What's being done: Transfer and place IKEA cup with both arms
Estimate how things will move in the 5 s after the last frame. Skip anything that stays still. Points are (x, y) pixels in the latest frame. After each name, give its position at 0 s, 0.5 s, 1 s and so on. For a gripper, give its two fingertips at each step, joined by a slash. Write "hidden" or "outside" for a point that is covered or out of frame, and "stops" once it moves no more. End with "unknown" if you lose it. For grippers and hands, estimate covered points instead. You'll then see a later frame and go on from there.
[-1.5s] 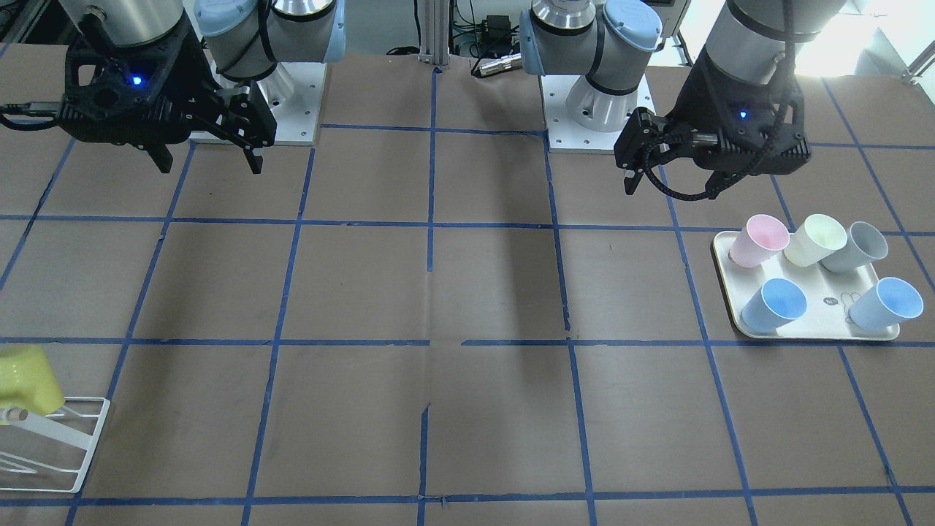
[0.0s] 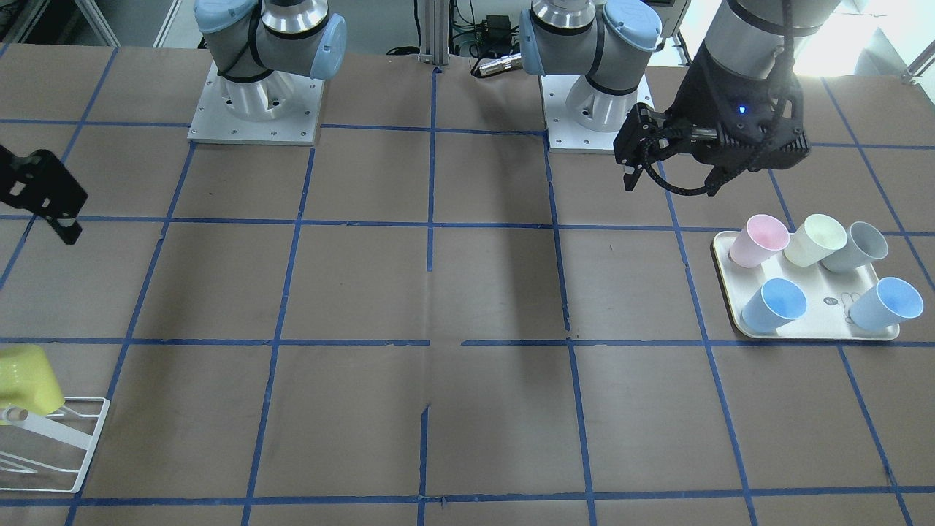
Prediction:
yellow plastic cup: (25, 380) (25, 380) (25, 380) (24, 380) (22, 380) (21, 380) (18, 376) (12, 341) (55, 290) (138, 252) (200, 219)
robot's left gripper: (704, 191)/(631, 188) (704, 191)/(630, 187) (704, 192)/(630, 188) (704, 192)/(630, 188) (704, 192)/(630, 188) (703, 192)/(630, 188) (704, 191)/(630, 187) (704, 191)/(630, 187) (694, 189)/(622, 182) (668, 183)/(607, 163) (633, 184)/(596, 150)
robot's right gripper: (75, 235)/outside (12, 302)/outside (38, 339)/outside (56, 351)/outside (58, 357)/outside (50, 361)/(3, 363) (38, 355)/outside (26, 312)/outside (57, 253)/(8, 256) (155, 225)/(125, 231) (210, 195)/(203, 200)

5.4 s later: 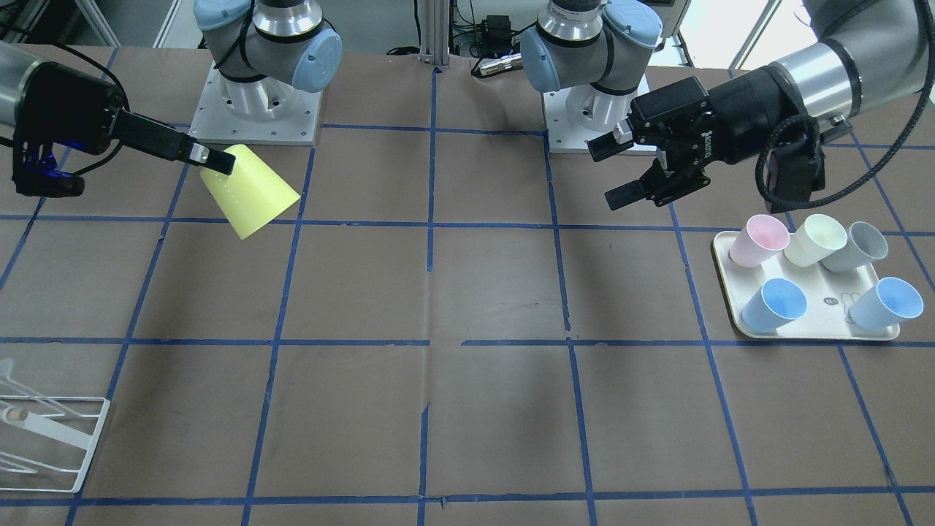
yellow plastic cup: (248, 191) (302, 158) (353, 126) (375, 112) (377, 107) (380, 103) (382, 100) (384, 105) (387, 109) (439, 162) (492, 217)
robot's left gripper: (604, 200)/(587, 155) (533, 207)/(525, 136) (461, 193)/(454, 113) (434, 167)/(434, 82) (418, 151)/(420, 64) (406, 130)/(409, 45) (397, 109)/(399, 50) (394, 92)/(394, 62) (394, 77)/(394, 74) (397, 82)/(397, 79) (439, 157)/(438, 154)
robot's right gripper: (234, 165)/(238, 167) (286, 131)/(291, 128) (331, 96)/(337, 97) (350, 80)/(356, 84) (356, 63)/(361, 71) (356, 63)/(362, 72) (355, 64)/(361, 73) (355, 66)/(360, 75) (346, 63)/(354, 77) (342, 62)/(351, 78) (344, 70)/(348, 87)

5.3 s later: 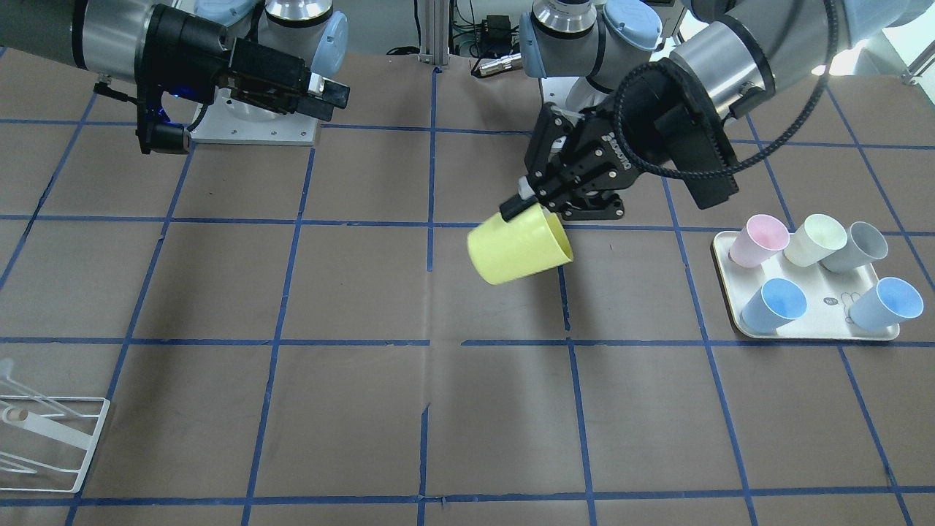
yellow plastic cup: (520, 245) (681, 270) (838, 293) (880, 296) (873, 306) (862, 312) (843, 309) (825, 307) stops
robot's left gripper: (499, 216)/(498, 214) (669, 287)/(667, 286) (810, 279)/(808, 279) (883, 279)/(881, 278) (869, 301)/(867, 301) (842, 301)/(840, 300) (825, 299)/(822, 299) (839, 302)/(814, 294) (883, 291)/(842, 279) (825, 281)/(773, 272) (706, 243)/(638, 235)
robot's right gripper: (345, 95)/(332, 109) (293, 151)/(251, 151) (219, 182)/(162, 170) (191, 211)/(124, 197) (202, 209)/(126, 198) (230, 195)/(154, 187) (231, 174)/(155, 167) stops

